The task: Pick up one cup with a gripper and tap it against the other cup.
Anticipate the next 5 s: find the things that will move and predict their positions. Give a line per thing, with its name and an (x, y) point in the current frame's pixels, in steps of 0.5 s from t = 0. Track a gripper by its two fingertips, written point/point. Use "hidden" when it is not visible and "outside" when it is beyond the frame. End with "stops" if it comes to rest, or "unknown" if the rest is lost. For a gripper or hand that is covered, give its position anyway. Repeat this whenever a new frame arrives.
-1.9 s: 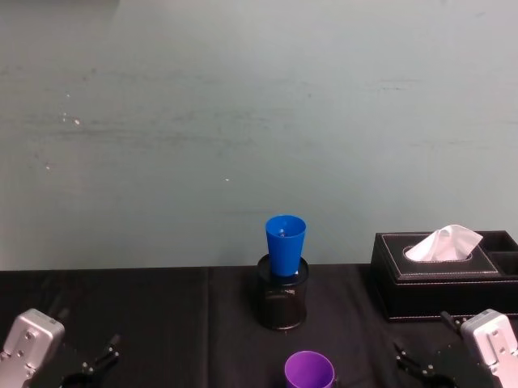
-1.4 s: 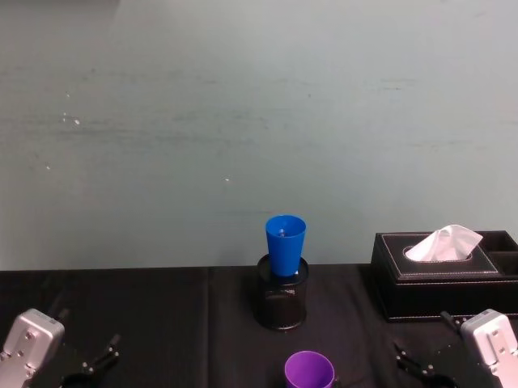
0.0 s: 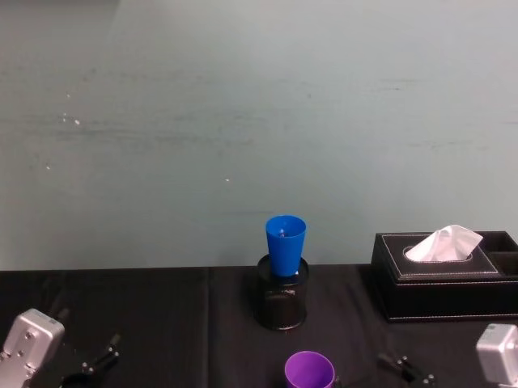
purple plastic cup: (308, 385) (308, 385) (308, 385) (308, 385) (308, 385) (308, 386) (306, 380) (306, 367) (306, 345) (306, 326) (306, 326)
robot's right gripper: outside/(377, 360) outside/(346, 369) outside/(322, 361) outside/(309, 353) outside/(307, 356) (286, 386)/(306, 357) (286, 386)/(306, 357) (284, 367)/(304, 338) (286, 329)/(306, 301) (283, 324)/(303, 296) (284, 324)/(303, 296)

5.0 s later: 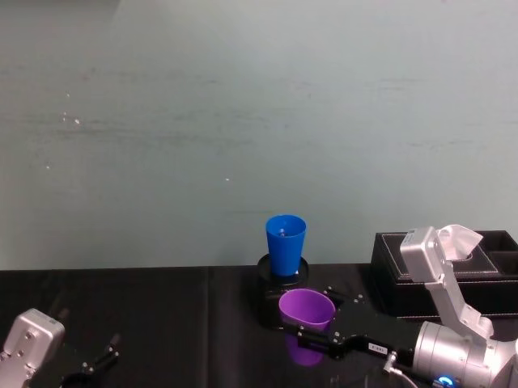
purple plastic cup: (306, 326) (306, 326) (306, 326) (307, 327) (305, 324) (302, 312) (298, 282) (292, 268) (290, 258) (288, 252) (288, 252)
robot's right gripper: (284, 324)/(303, 296) (284, 324)/(303, 296) (284, 324)/(303, 296) (284, 324)/(303, 296) (284, 324)/(303, 296) (281, 308)/(301, 282) (277, 275)/(297, 253) (271, 263)/(292, 243) (270, 250)/(291, 231) (267, 245)/(287, 226) (267, 245)/(287, 226)

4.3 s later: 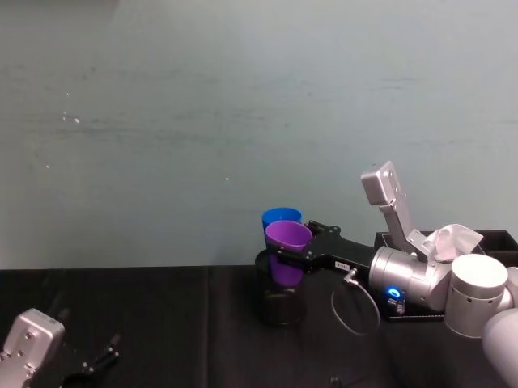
purple plastic cup: (288, 252) (288, 252) (288, 252) (287, 251) (287, 251) (287, 259) (288, 278) (288, 297) (289, 320) (291, 340) (292, 357)
robot's right gripper: (268, 245)/(288, 226) (267, 245)/(287, 226) (267, 244)/(287, 226) (267, 244)/(287, 226) (267, 244)/(287, 226) (267, 250)/(287, 231) (267, 272)/(287, 250) (267, 294)/(286, 269) (269, 320)/(287, 293) (269, 346)/(287, 317) (271, 373)/(289, 343)

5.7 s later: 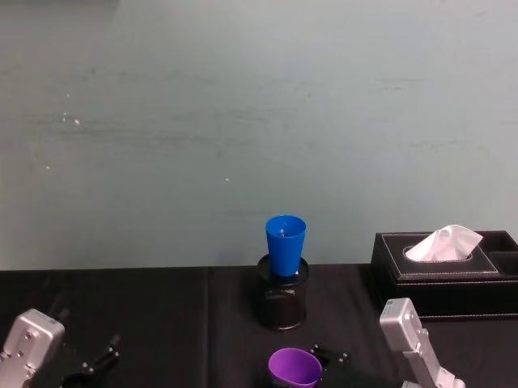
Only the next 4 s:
robot's right gripper: (274, 384)/(291, 354) (273, 386)/(291, 357) outside/(295, 351) outside/(295, 351) outside/(295, 351) (274, 379)/(299, 338) (305, 320)/(343, 291) (337, 318)/(381, 298) (338, 321)/(382, 301)

